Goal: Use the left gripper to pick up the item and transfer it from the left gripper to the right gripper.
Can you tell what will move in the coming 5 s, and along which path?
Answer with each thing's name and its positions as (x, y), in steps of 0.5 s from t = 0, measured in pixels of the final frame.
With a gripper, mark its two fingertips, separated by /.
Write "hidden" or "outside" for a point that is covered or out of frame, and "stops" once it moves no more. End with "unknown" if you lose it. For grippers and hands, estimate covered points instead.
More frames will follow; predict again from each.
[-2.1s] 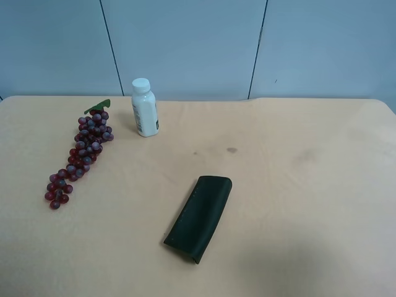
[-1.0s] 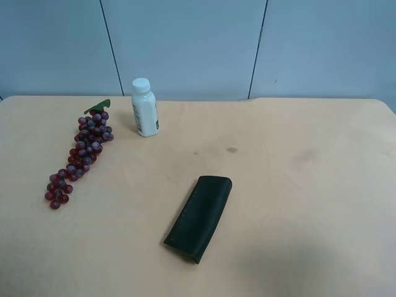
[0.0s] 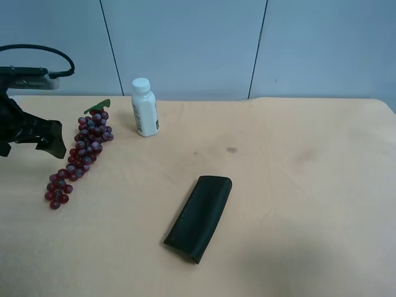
bunch of purple grapes: (81, 154) (81, 154) (80, 154) (79, 155) (67, 149) (31, 142) (60, 92) (97, 109) (132, 128) (158, 144) (166, 123)
left gripper: (62, 158)/(6, 156) (75, 174)/(24, 173) (74, 182)/(38, 181) (66, 184)/(51, 184) (45, 168)/(35, 167) (3, 103)/(1, 100) (24, 74)/(20, 66) (67, 82)/(64, 73) (108, 97)/(107, 87) (141, 116)/(142, 106) (156, 73)/(159, 62)

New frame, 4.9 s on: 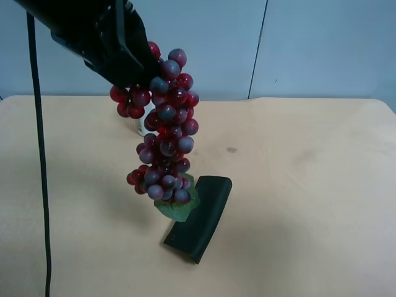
bunch of purple grapes: (163, 130) (173, 101) (178, 81) (180, 79) (172, 94) (164, 111) (159, 121) (159, 122) (160, 123) (160, 123) (165, 121)
left gripper: (155, 80)/(158, 70) (159, 50)/(163, 38) (161, 45)/(166, 34) (173, 42)/(178, 30) (177, 50)/(183, 35) (180, 58)/(188, 40) (183, 62)/(191, 43) outside outside outside outside
right gripper: outside (276, 113)/(318, 77) (188, 149)/(223, 99) (156, 155)/(191, 102) (158, 145)/(184, 107) (161, 136)/(177, 113) (163, 130)/(173, 116) (163, 130)/(173, 116) (163, 130)/(173, 116) (164, 130)/(173, 116) (167, 127)/(176, 113)

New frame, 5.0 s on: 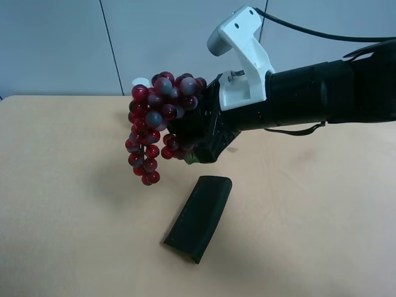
bunch of purple grapes: (165, 121) (196, 108) (231, 95) (267, 88) (272, 104) (268, 122) (257, 131) (248, 138) stops
right gripper: (168, 126)/(176, 113) (194, 112)/(201, 101) (225, 104)/(231, 94) (258, 95)/(263, 86) (262, 109)/(267, 101) (256, 126)/(261, 118) (246, 136)/(251, 128) (240, 143)/(246, 132) (237, 142)/(245, 125) (238, 125)/(246, 107) (242, 100)/(254, 78)

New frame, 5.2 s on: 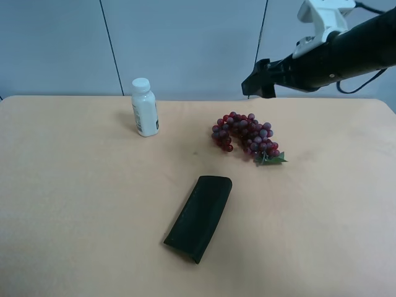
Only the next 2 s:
right gripper: (244, 90)/(257, 67) (315, 112)/(340, 88) (363, 127)/(395, 102) outside outside

